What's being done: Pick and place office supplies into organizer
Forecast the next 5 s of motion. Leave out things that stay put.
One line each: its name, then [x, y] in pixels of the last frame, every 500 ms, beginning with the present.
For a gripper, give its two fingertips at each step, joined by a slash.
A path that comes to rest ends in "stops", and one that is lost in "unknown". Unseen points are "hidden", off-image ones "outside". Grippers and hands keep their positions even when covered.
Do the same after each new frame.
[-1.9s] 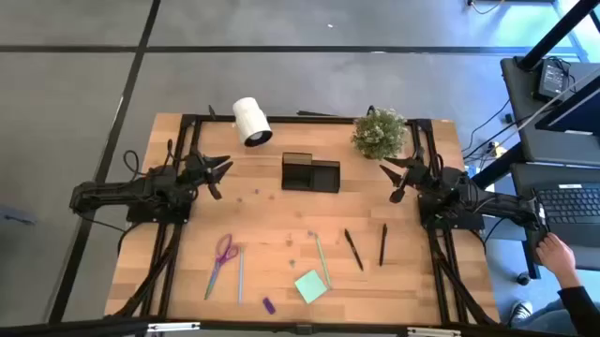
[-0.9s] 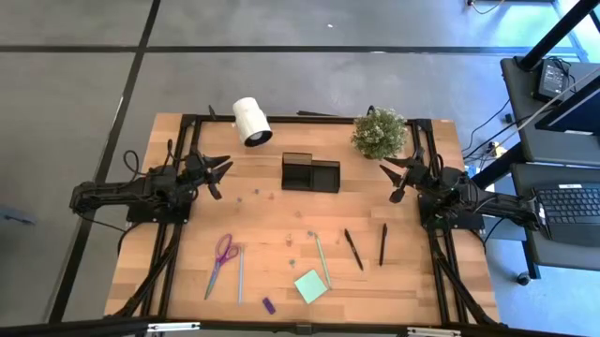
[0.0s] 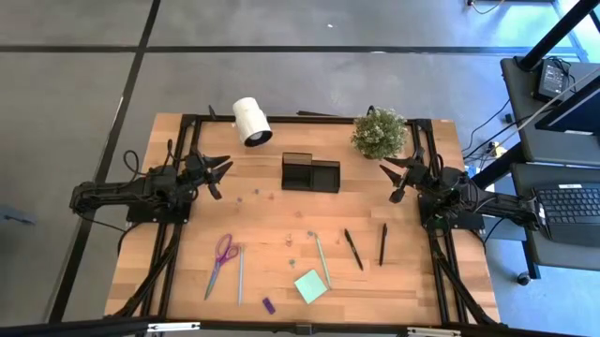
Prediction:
robot's left gripper: [231, 158]/[234, 162] [231, 158]/[234, 162] [231, 158]/[234, 162] [231, 158]/[234, 162] [231, 158]/[234, 162] [231, 157]/[234, 162] [231, 157]/[234, 162] [236, 159]/[238, 165] [271, 163]/[271, 173] [265, 181]/[268, 190] [232, 219]/[239, 225]

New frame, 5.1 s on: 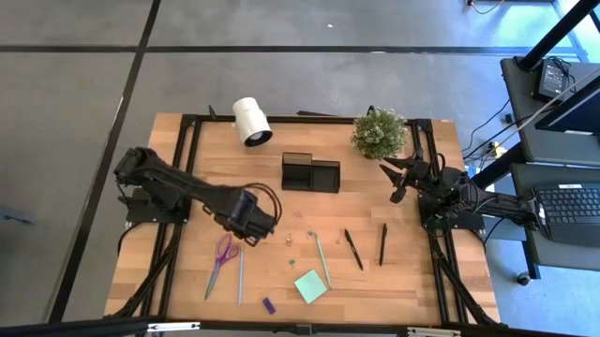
pink-handled scissors: [220, 264] [220, 264] [220, 264] [220, 264] [219, 264] [219, 264] [226, 257] [245, 235] [282, 162] [289, 137] [302, 148]
robot's left gripper: [228, 223]/[236, 228] [222, 236]/[229, 241] [223, 248]/[230, 251] [223, 250]/[231, 253] [224, 251]/[231, 254] [226, 251]/[230, 253] [229, 250]/[233, 252] [253, 218]/[256, 220] [285, 151]/[288, 153] [291, 127]/[294, 129] [306, 141]/[309, 144]

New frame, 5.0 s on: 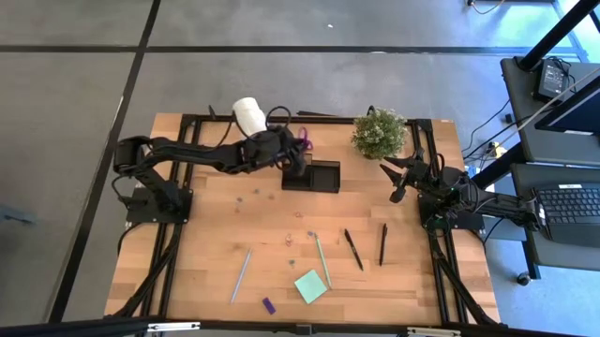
pink-handled scissors: [302, 148] [303, 149] [300, 154] [298, 157] [297, 160] stops
robot's left gripper: [306, 141]/[309, 144] [306, 142]/[308, 145] [301, 149]/[304, 153] [300, 152]/[303, 156] [301, 156]/[304, 160] [301, 156]/[305, 161] [302, 159]/[305, 166] [295, 157]/[298, 163] [289, 183]/[291, 190] [269, 228]/[272, 232] [273, 252]/[276, 256]

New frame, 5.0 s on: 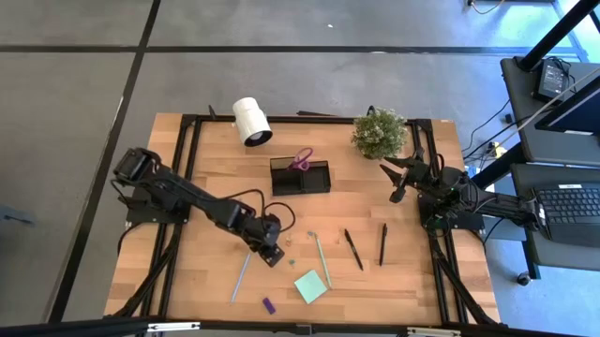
robot's left gripper: [273, 252]/[276, 256] [276, 248]/[280, 251] [275, 251]/[279, 254] [274, 250]/[280, 255] [272, 255]/[279, 259] [262, 254]/[270, 258] [247, 241]/[257, 244] [244, 246]/[253, 249] stops

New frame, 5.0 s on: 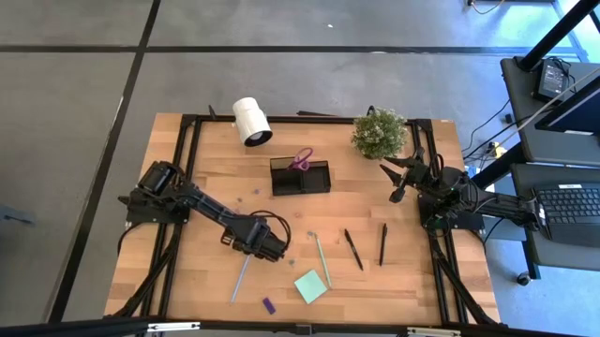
light blue pen: [241, 276] [241, 276] [241, 276] [240, 276] [240, 275] [243, 274] [249, 270] [268, 230] [283, 180] [288, 157] [290, 153]
robot's left gripper: [248, 247]/[257, 250] [248, 249]/[257, 252] [249, 252]/[255, 254] [249, 250]/[254, 251] [251, 248]/[253, 249] [252, 249]/[253, 249] [261, 246]/[262, 246] [277, 206]/[278, 206] [298, 155]/[298, 156] [302, 135]/[302, 136] [299, 133]/[299, 134]

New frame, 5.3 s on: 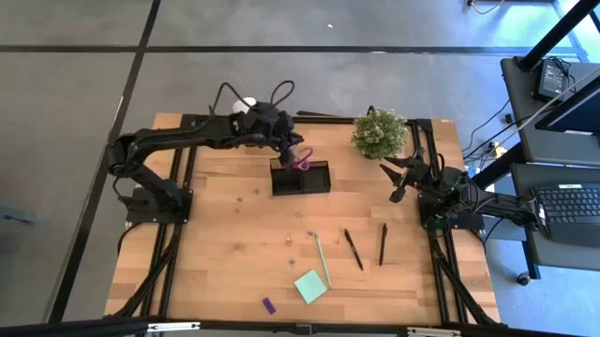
robot's left gripper: [303, 139]/[303, 140] [306, 149]/[306, 150] [306, 151]/[306, 153] [305, 148]/[307, 153] [311, 161]/[312, 167] [322, 200]/[322, 206] [333, 215]/[334, 221] [332, 225]/[333, 231] [323, 230]/[326, 234] [333, 232]/[334, 234] [338, 233]/[339, 233]

